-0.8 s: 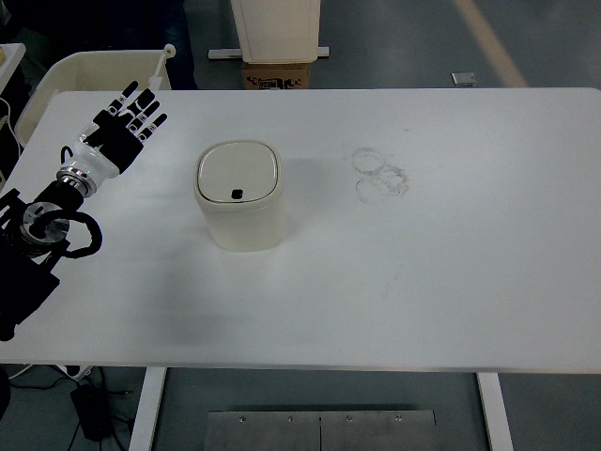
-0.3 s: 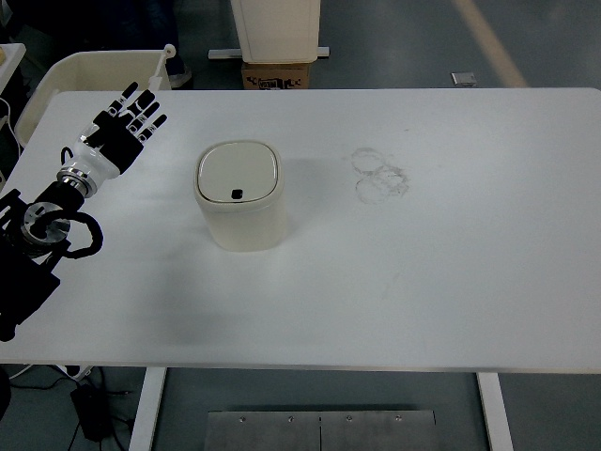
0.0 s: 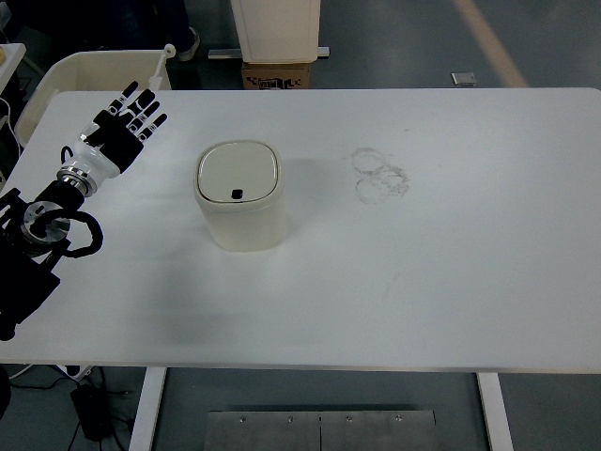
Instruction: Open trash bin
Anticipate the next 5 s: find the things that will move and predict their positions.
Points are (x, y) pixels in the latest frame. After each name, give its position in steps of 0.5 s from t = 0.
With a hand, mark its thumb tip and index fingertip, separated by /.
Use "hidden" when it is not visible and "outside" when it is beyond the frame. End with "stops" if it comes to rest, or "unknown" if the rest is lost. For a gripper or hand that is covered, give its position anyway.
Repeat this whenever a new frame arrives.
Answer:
black and white robot hand: (148, 93)/(136, 83) (147, 93)/(134, 83) (144, 91)/(130, 81) (142, 81)/(127, 68) (150, 80)/(136, 51) (164, 94)/(158, 42) (153, 124)/(170, 58) (178, 137)/(203, 62) (196, 170)/(230, 98) (208, 203)/(251, 135) (212, 214)/(254, 148)

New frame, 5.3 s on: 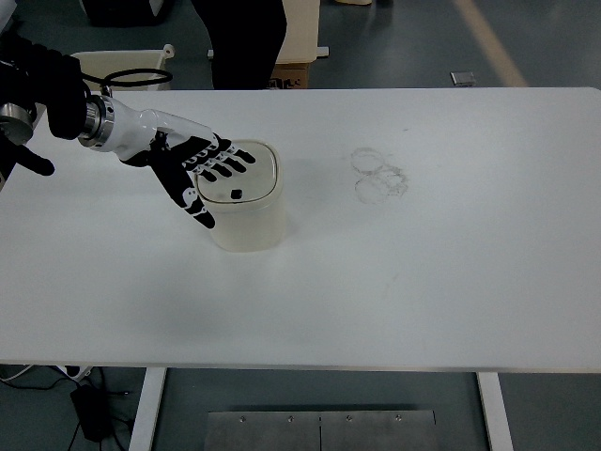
cream lidded trash bin: (240, 195) (240, 195) (243, 195) (244, 197) (243, 194) (241, 183) stops
black and white robot hand: (212, 225)/(254, 161) (217, 234)/(259, 170) (221, 238)/(264, 174) (224, 242)/(269, 177) (228, 203)/(274, 134) (210, 93)/(240, 26) (183, 39)/(195, 2) outside (71, 1)/(62, 0) (84, 42)/(81, 44) (120, 74)/(116, 78)

